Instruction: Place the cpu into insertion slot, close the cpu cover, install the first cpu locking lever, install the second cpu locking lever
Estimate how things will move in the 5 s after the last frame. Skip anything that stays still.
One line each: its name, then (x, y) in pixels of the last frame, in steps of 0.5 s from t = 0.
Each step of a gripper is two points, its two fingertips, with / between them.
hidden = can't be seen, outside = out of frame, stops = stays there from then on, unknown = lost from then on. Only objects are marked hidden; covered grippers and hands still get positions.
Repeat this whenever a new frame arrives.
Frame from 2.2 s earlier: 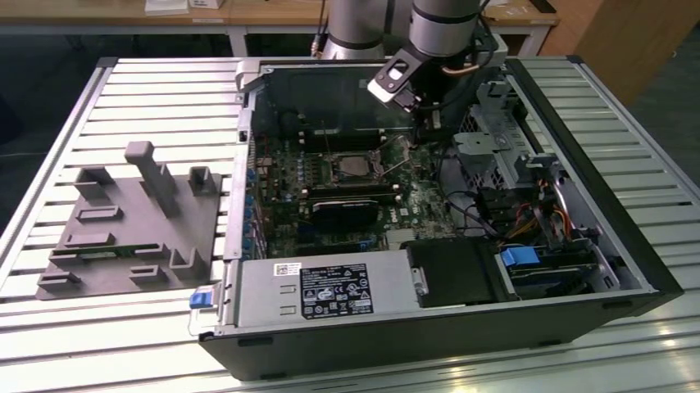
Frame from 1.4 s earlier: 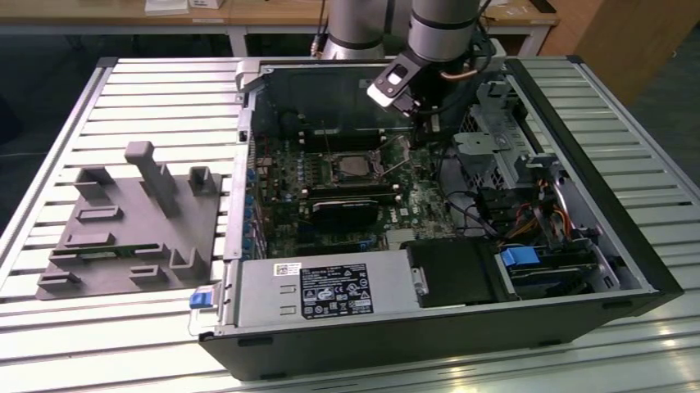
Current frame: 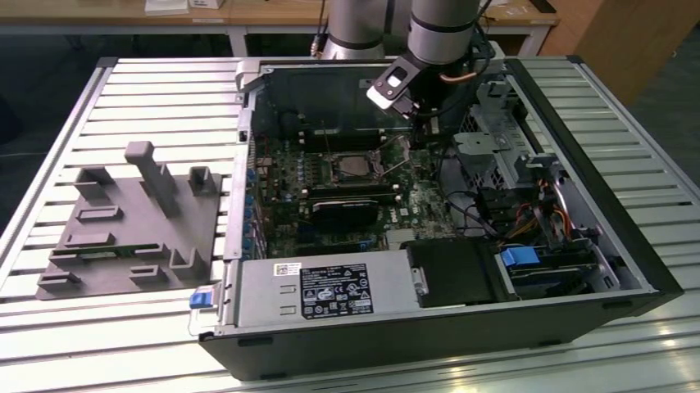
metal cpu locking lever: (395, 167) (394, 166) (393, 165) (391, 165) (389, 164) (387, 163) (386, 163) (385, 162) stops
gripper: (415, 153)/(415, 152) (413, 153)/(413, 152) (409, 153)/(409, 153) (406, 153)/(406, 153) (403, 153)/(403, 153) (400, 153)/(399, 153) (399, 153)/(399, 153) (394, 154)/(394, 154) (388, 155)/(388, 155) stops

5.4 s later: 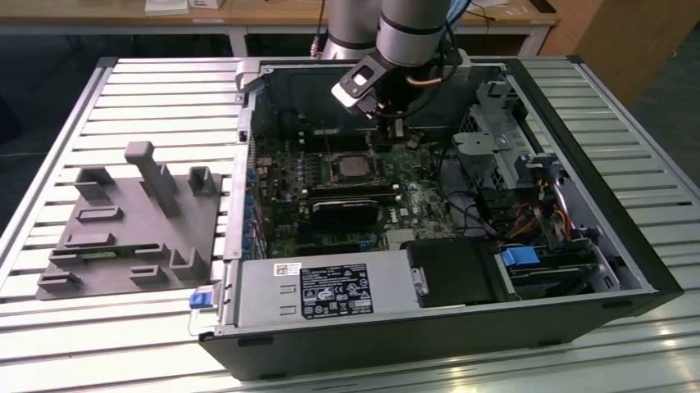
metal cpu locking lever: (378, 160) (376, 160) (373, 161) (372, 161) (370, 162) (369, 163) (368, 164) (366, 165) (365, 167) stops
gripper: (381, 156)/(381, 156) (378, 156)/(377, 156) (375, 156)/(375, 156) (372, 156)/(372, 156) (370, 157)/(370, 157) (369, 159)/(369, 158) (367, 160)/(367, 160) (366, 162)/(365, 161) (363, 163)/(362, 163) (361, 165)/(361, 164) (358, 166)/(358, 166)

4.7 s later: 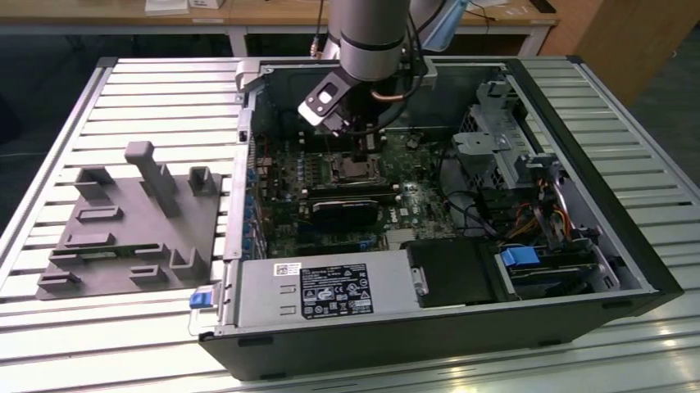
gripper: (359, 165)/(359, 165) (357, 166)/(357, 166) (357, 167)/(357, 166) (357, 168)/(356, 165) (358, 172)/(355, 161) (358, 176)/(354, 156) (358, 177)/(354, 158) stops

